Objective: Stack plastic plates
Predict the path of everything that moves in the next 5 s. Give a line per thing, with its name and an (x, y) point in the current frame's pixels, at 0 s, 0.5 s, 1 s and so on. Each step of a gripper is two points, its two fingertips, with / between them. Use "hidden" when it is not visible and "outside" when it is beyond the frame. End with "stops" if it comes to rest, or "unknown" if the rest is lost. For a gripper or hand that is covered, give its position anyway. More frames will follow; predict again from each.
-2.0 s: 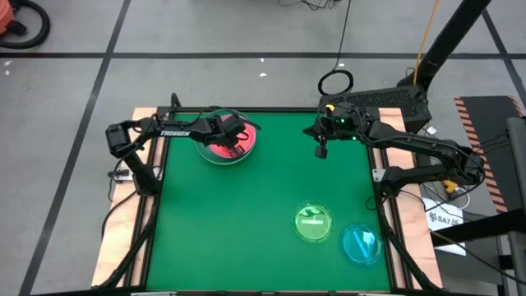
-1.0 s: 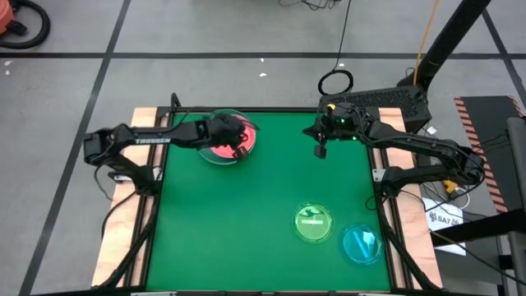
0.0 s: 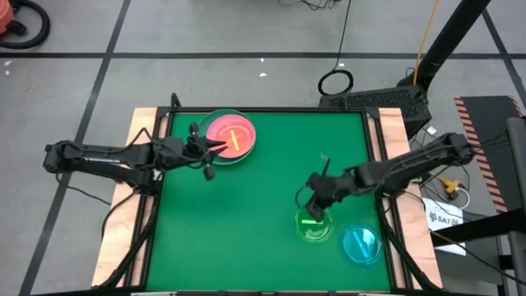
translucent green plate: (313, 223) (313, 223) (313, 223) (313, 223) (313, 223) (313, 223) (312, 224) (301, 221) (288, 218) (273, 209) (259, 181)
robot's left gripper: (226, 143)/(228, 147) (221, 146)/(222, 150) (206, 142)/(207, 146) (199, 141)/(201, 145) stops
robot's right gripper: (304, 206)/(304, 206) (317, 212)/(317, 212) (324, 208)/(327, 206) (317, 211)/(321, 204) (321, 210)/(324, 203) (316, 209)/(318, 204) (317, 206)/(317, 206) (316, 208)/(316, 208) (301, 206)/(301, 206) (284, 199)/(284, 199) (275, 174)/(275, 174)

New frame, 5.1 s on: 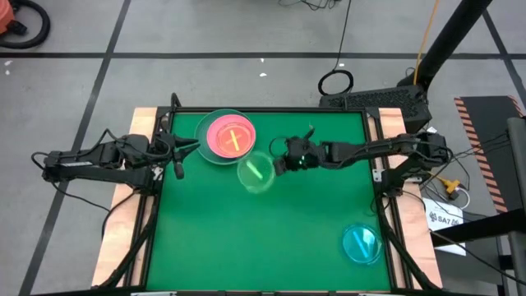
translucent green plate: (256, 172) (244, 135) (234, 122) (233, 130) (236, 135) stops
robot's left gripper: (199, 141)/(200, 145) (199, 137)/(201, 141) (199, 137)/(201, 141) (199, 137)/(201, 141) (199, 137)/(201, 141) (199, 137)/(201, 141) (199, 141)/(201, 145) (208, 146)/(210, 149) (230, 143)/(232, 146) (237, 129)/(239, 132) (235, 132)/(237, 135)
robot's right gripper: (273, 164)/(273, 164) (263, 124)/(263, 124) (248, 112)/(248, 112) (250, 125)/(250, 125) (251, 127)/(252, 127) (248, 126)/(253, 125) (239, 130)/(242, 126) (246, 157)/(246, 153) (265, 168)/(265, 164) (272, 174)/(272, 170) (271, 170)/(271, 167)

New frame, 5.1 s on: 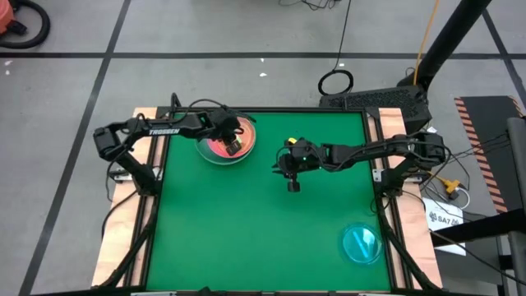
robot's left gripper: (234, 133)/(236, 136) (231, 136)/(233, 139) (224, 142)/(226, 144) (221, 143)/(223, 146) (233, 135)/(235, 138) (236, 146)/(237, 150) (233, 157)/(233, 161) (231, 161)/(231, 165) stops
robot's right gripper: (271, 170)/(271, 167) (269, 169)/(269, 165) (269, 168)/(269, 165) (269, 168)/(269, 164) (269, 164)/(269, 160) (283, 202)/(284, 198) (314, 231)/(317, 229) (332, 246)/(338, 244) (336, 248)/(343, 244) stops

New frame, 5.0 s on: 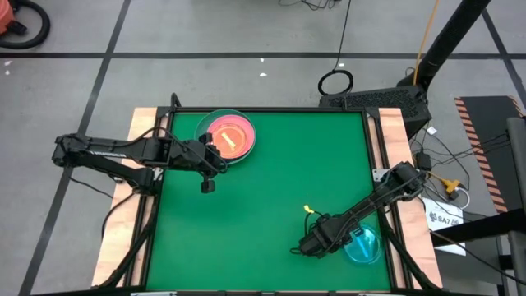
translucent blue plate: (362, 243) (359, 237) (354, 230) (338, 209) (319, 180) (292, 150) (251, 119) (232, 132) (229, 139) stops
robot's left gripper: (229, 163)/(229, 167) (229, 163)/(229, 167) (229, 163)/(229, 167) (229, 159)/(229, 163) (225, 149)/(226, 153) (201, 133)/(203, 137) (190, 133)/(192, 138) stops
robot's right gripper: (338, 245)/(343, 243) (342, 243)/(342, 243) (339, 239)/(339, 238) (328, 221)/(328, 221) (317, 198)/(317, 198) (296, 165)/(296, 165) (257, 137)/(257, 137) (246, 142)/(246, 142) (242, 148)/(242, 148) (240, 146)/(238, 143) (226, 150)/(225, 146)

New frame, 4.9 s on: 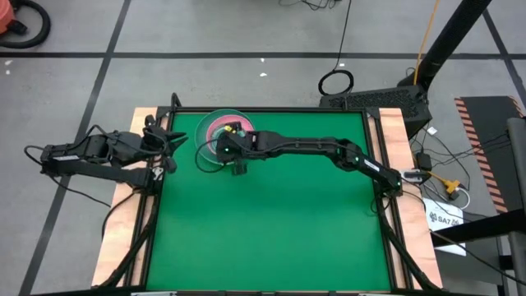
robot's left gripper: (187, 134)/(189, 138) (192, 144)/(194, 147) (201, 160)/(202, 163) (201, 171)/(202, 176) (208, 171)/(209, 175) (211, 166)/(212, 171) (198, 153)/(199, 157) (202, 157)/(203, 161) stops
robot's right gripper: (227, 147)/(226, 144) (232, 156)/(232, 150) (237, 180)/(236, 176) (262, 188)/(261, 186) (289, 178)/(289, 176) (320, 167)/(320, 165) (334, 163)/(335, 161) (333, 165)/(333, 164) (330, 168)/(330, 166) stops

